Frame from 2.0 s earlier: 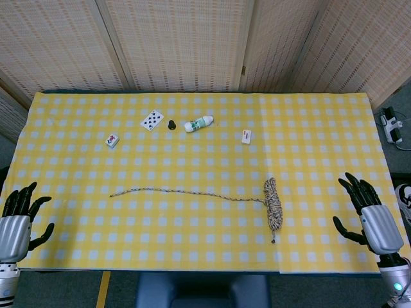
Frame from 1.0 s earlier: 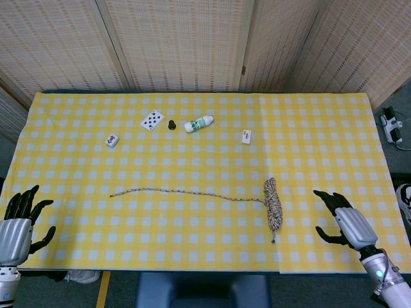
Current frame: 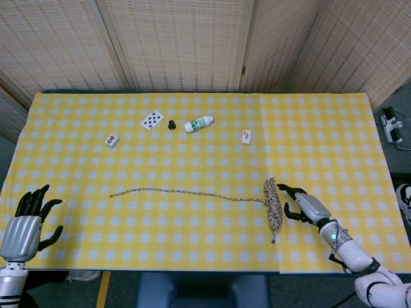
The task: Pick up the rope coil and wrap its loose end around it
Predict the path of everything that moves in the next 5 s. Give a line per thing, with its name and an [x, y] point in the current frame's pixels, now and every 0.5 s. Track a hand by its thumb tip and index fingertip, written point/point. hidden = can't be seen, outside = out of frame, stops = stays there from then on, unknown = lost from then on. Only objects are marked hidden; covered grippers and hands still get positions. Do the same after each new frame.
speckled rope coil: [272, 204] [251, 203] [249, 203] [249, 203] [249, 203] [250, 204] [251, 205] [253, 193] [254, 179] stops
left robot hand: [62, 226]/[62, 201] [60, 227]/[60, 201] [59, 227]/[59, 203] [59, 228]/[59, 203] [58, 229]/[57, 204] [57, 229]/[57, 204] [58, 228]/[58, 203] [71, 215]/[74, 191] [99, 197]/[103, 180] [115, 193]/[116, 182] [118, 196]/[119, 187]
right robot hand: [286, 203]/[277, 185] [248, 210]/[236, 193] [259, 212]/[249, 185] [273, 218]/[260, 182] [265, 214]/[254, 186] [262, 212]/[254, 192] [261, 210]/[255, 196] [261, 197]/[258, 185] [263, 184]/[260, 172] stops

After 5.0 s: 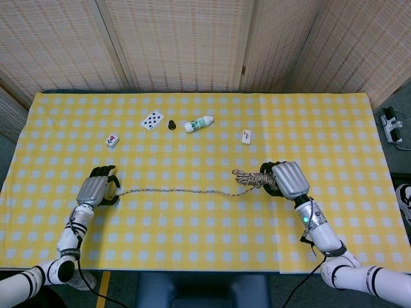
speckled rope coil: [256, 180] [256, 180] [256, 181] [256, 182] [253, 184] [222, 207] [200, 209] [200, 185] [219, 160] [228, 159] [220, 178]
left robot hand: [118, 196]/[119, 187] [121, 196]/[122, 191] [121, 194]/[122, 191] [121, 194]/[122, 191] [119, 189]/[120, 185] [138, 174]/[140, 171] [171, 179]/[173, 176] [169, 192]/[171, 189] [135, 194]/[136, 191] [120, 189]/[122, 186] [130, 183]/[131, 180]
right robot hand: [264, 185]/[261, 173] [264, 185]/[261, 173] [264, 186]/[261, 174] [264, 187]/[261, 175] [260, 189]/[258, 177] [229, 212]/[225, 199] [206, 215]/[203, 202] [201, 192]/[203, 176] [219, 170]/[225, 153] [228, 168]/[233, 151] [222, 188]/[223, 167]

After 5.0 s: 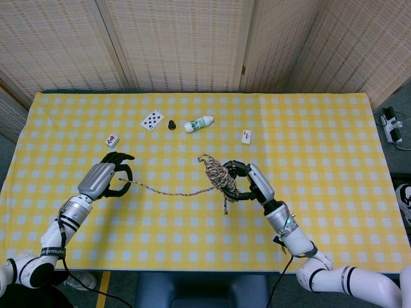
speckled rope coil: [220, 178] [198, 209] [187, 216] [189, 204] [207, 173] [214, 172] [218, 175] [214, 184] [192, 206] [182, 219] [179, 216]
left robot hand: [130, 183]/[131, 180] [153, 175]/[155, 171] [183, 181]/[186, 178] [195, 206]/[197, 202] [170, 205]/[171, 202] [142, 190]/[144, 188] [139, 186]/[140, 184] [143, 187]/[144, 184] [153, 185]/[155, 182] [164, 183]/[166, 180] [173, 188]/[175, 184]
right robot hand: [222, 188]/[223, 167] [205, 217]/[202, 199] [192, 224]/[189, 206] [191, 214]/[188, 194] [207, 184]/[213, 165] [213, 182]/[220, 162] [216, 185]/[222, 165] [214, 193]/[218, 172] [198, 216]/[196, 196] [189, 227]/[184, 209] [183, 223]/[180, 205]

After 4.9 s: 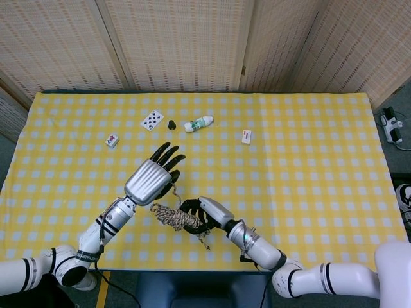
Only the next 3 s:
speckled rope coil: [179, 219] [182, 208] [186, 189] [191, 180] [195, 181] [201, 179] [217, 176]
left robot hand: [171, 185]/[174, 182] [177, 195]/[179, 192] [174, 198]/[177, 195] [164, 196]/[165, 193] [161, 200]/[164, 197] [163, 207]/[169, 198] [141, 195]/[146, 184]
right robot hand: [184, 227]/[180, 209] [180, 213]/[178, 194] [184, 197]/[187, 180] [190, 188]/[195, 172] [196, 190]/[198, 172] [202, 186]/[204, 169] [219, 183]/[219, 166]

